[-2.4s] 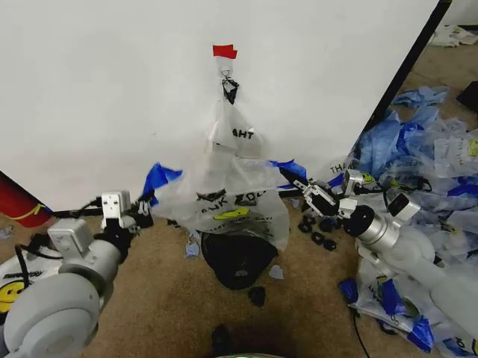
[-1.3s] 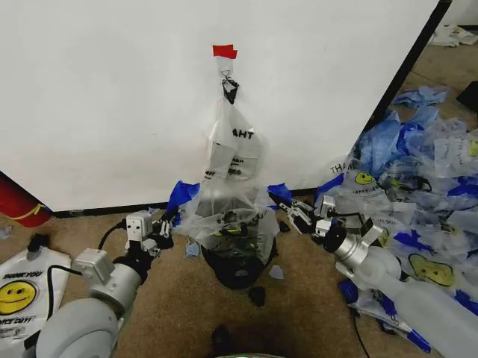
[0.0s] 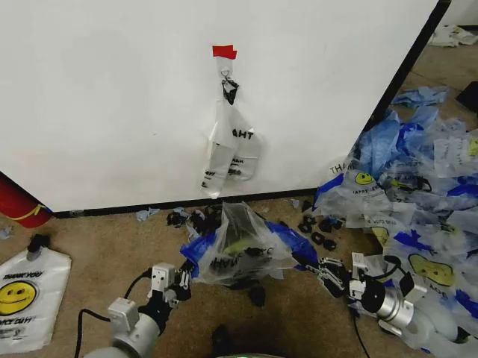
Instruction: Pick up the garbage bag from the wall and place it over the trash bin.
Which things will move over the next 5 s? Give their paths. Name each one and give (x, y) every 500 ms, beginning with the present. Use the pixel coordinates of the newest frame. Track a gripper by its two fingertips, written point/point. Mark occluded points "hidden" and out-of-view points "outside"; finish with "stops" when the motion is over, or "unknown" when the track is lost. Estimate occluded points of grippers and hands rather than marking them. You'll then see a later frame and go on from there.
translucent plastic bag with blue handles: (247, 250) (249, 252) (250, 255) (250, 256) (247, 257) (245, 257) stops
robot's left gripper: (187, 241)/(187, 241) (196, 259)/(196, 259) (197, 261)/(197, 261) (197, 265)/(197, 265) (199, 270)/(199, 270) (198, 269)/(198, 269) (196, 268)/(196, 268) (199, 268)/(199, 268) (202, 273)/(202, 273) (198, 274)/(198, 274) (202, 265)/(202, 265)
robot's right gripper: (283, 238)/(283, 238) (298, 255)/(298, 255) (301, 262)/(301, 263) (304, 266)/(304, 266) (305, 267)/(304, 267) (296, 265)/(296, 265) (288, 252)/(288, 252) (284, 251)/(283, 251) (282, 253)/(282, 253) stops

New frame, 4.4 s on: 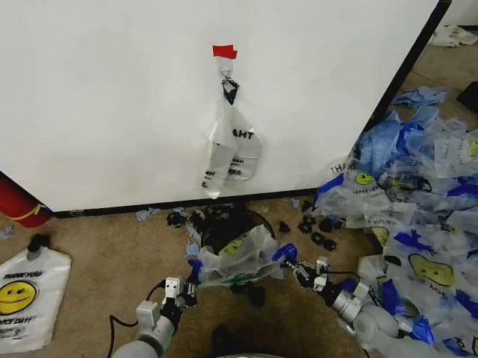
robot's left gripper: (199, 275)/(199, 275) (202, 267)/(202, 267) (202, 265)/(202, 265) (203, 258)/(203, 258) (208, 258)/(208, 258) (208, 261)/(209, 261) (208, 264)/(208, 264) (204, 264)/(211, 265) (192, 264)/(213, 266) (185, 263)/(212, 267) (179, 267)/(206, 271)
robot's right gripper: (284, 255)/(284, 255) (281, 255)/(281, 255) (288, 247)/(288, 247) (284, 240)/(284, 240) (274, 247)/(274, 247) (273, 249)/(273, 249) (275, 251)/(274, 251) (277, 249)/(275, 250) (291, 247)/(280, 253) (301, 242)/(286, 252) (304, 242)/(288, 254)

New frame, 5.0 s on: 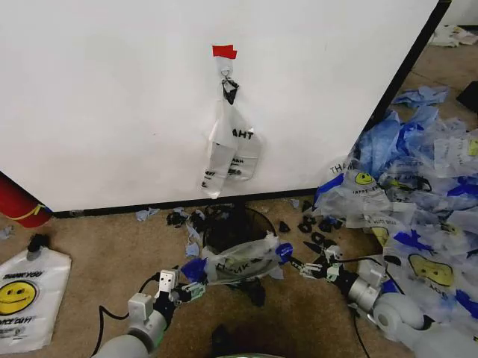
translucent plastic bag with blue handles: (239, 262) (238, 262) (238, 262) (238, 262) (238, 263) (238, 263) (238, 263) (238, 263) (253, 260) (266, 260) (254, 241)
black mesh trash bin: (240, 247) (240, 247) (240, 247) (240, 247) (240, 247) (240, 247) (240, 247) (240, 247) (249, 247) (256, 246) (237, 230)
robot's left gripper: (179, 267)/(206, 271) (169, 265)/(198, 271) (173, 265)/(203, 273) (171, 200)/(201, 207) (205, 188)/(228, 199) (231, 201)/(250, 221) (222, 201)/(239, 218) (225, 207)/(233, 216) (228, 215)/(229, 216) (233, 219)/(234, 220) (212, 209)/(213, 209)
robot's right gripper: (304, 242)/(288, 254) (315, 245)/(300, 259) (323, 233)/(310, 249) (338, 181)/(321, 192) (360, 183)/(339, 194) (370, 201)/(349, 212) (362, 207)/(342, 218) (362, 210)/(341, 221) (359, 207)/(338, 218) (359, 204)/(338, 215) (356, 204)/(335, 214)

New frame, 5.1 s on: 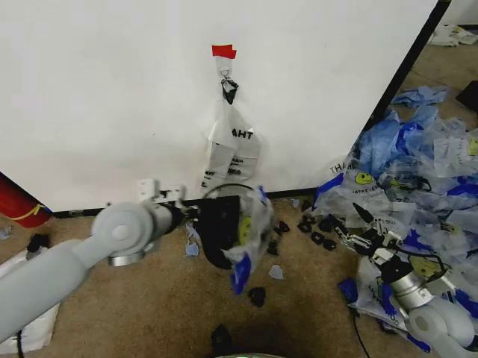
translucent plastic bag with blue handles: (250, 236) (237, 244) (235, 251) (240, 260) (244, 276) (241, 271) (241, 271) (241, 271) (241, 271) (242, 271) (250, 274)
black mesh trash bin: (232, 227) (214, 239) (213, 249) (219, 259) (225, 269) (222, 266) (222, 266) (222, 266) (222, 266) (222, 266) (231, 268)
robot's left gripper: (198, 208)/(199, 208) (181, 229)/(181, 229) (178, 243)/(179, 243) (185, 253)/(186, 252) (184, 265)/(196, 257) (153, 236)/(179, 221) (144, 210)/(171, 198) (141, 219)/(168, 207) (140, 224)/(168, 212) stops
robot's right gripper: (354, 204)/(334, 215) (351, 203)/(331, 214) (350, 204)/(330, 216) (348, 205)/(328, 217) (348, 206)/(328, 217) (326, 211)/(314, 211) (296, 252)/(275, 251) (283, 263)/(260, 262) (273, 261)/(249, 261) (268, 259)/(245, 258) (263, 264)/(253, 264)

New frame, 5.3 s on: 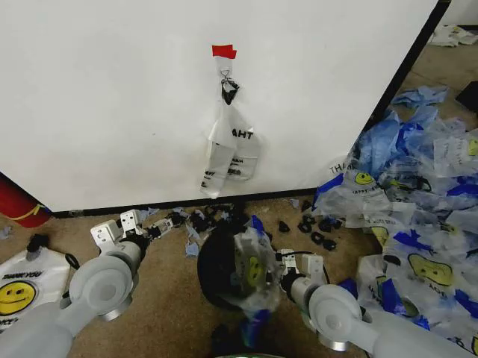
translucent plastic bag with blue handles: (255, 275) (266, 274) (285, 239) (290, 234) (295, 230) (297, 230) (300, 232) (298, 230) (296, 228) (295, 224) (295, 218)
black mesh trash bin: (237, 268) (247, 274) (267, 244) (272, 242) (276, 240) (277, 241) (279, 243) (279, 238) (278, 234) (279, 230) (282, 225)
robot's left gripper: (143, 226)/(170, 215) (143, 220)/(171, 210) (181, 203)/(206, 192) (234, 189)/(256, 177) (251, 198)/(274, 189) (259, 195)/(279, 188) (267, 192)/(274, 189) (262, 192)/(262, 192) (245, 189)/(245, 189) (235, 188)/(235, 188) (236, 191)/(236, 191)
robot's right gripper: (264, 264)/(262, 264) (272, 255)/(271, 255) (291, 221)/(291, 221) (294, 208)/(294, 208) (299, 211)/(299, 211) (300, 213)/(300, 213) (303, 214)/(302, 214) (302, 213)/(302, 213) (307, 208)/(307, 208) (311, 204)/(311, 204) (319, 195)/(319, 196)

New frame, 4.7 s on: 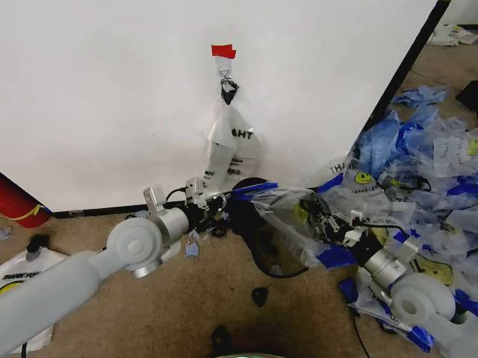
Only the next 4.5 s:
translucent plastic bag with blue handles: (295, 222) (295, 215) (293, 219) (293, 219) (293, 210) (290, 205) (285, 202) (282, 199) stops
black mesh trash bin: (279, 229) (283, 222) (281, 227) (280, 226) (285, 216) (285, 209) (283, 204) (280, 201) stops
robot's left gripper: (234, 190)/(234, 190) (235, 192)/(236, 192) (233, 184)/(241, 180) (222, 194)/(242, 184) (231, 200)/(254, 189) (255, 210)/(277, 198) (265, 207)/(288, 197) (271, 216)/(295, 207) (269, 214)/(293, 205) (276, 211)/(285, 207)
robot's right gripper: (313, 202)/(312, 202) (319, 195)/(319, 195) (314, 204)/(314, 204) (313, 204)/(313, 204) (319, 194)/(319, 194) (319, 189)/(319, 189) (310, 188)/(310, 188) stops

